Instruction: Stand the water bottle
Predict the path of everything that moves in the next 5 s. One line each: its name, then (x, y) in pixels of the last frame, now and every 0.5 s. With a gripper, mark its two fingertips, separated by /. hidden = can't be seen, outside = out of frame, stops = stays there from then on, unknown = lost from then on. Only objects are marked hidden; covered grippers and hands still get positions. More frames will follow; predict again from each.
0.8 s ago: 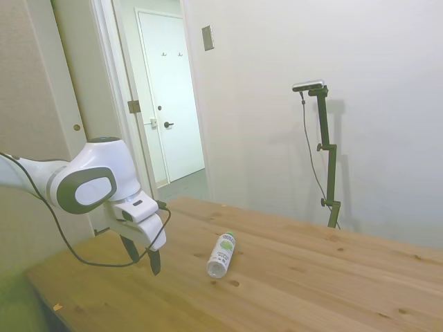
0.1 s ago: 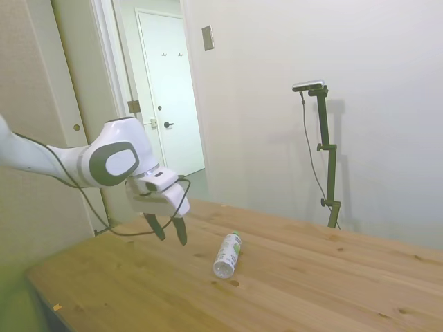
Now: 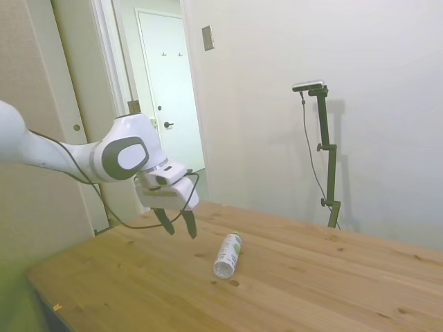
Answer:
white bottle with green cap: (228, 255) (228, 255) (228, 255) (228, 255) (228, 255) (227, 256) (223, 249) (214, 230) (221, 218) (243, 211) (249, 209)
gripper: (194, 234)/(175, 232) (232, 224)/(212, 224) (239, 225)/(219, 226) (245, 234)/(226, 236) (248, 238)/(229, 240) (248, 239)/(236, 240) (247, 242)/(242, 242) (231, 200)/(228, 199) (237, 195)/(235, 194) (247, 181)/(246, 180) (250, 184)/(249, 183)

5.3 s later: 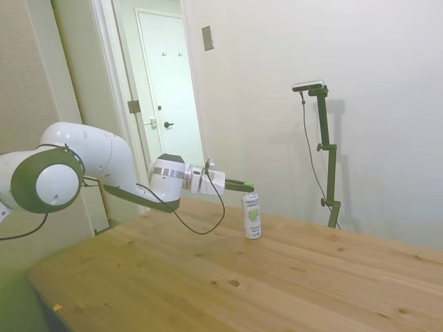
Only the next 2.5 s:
gripper: (251, 189)/(251, 187) (250, 189)/(250, 187) (251, 191)/(251, 187) (253, 193)/(252, 187) (250, 191)/(249, 185) (243, 186)/(240, 179)

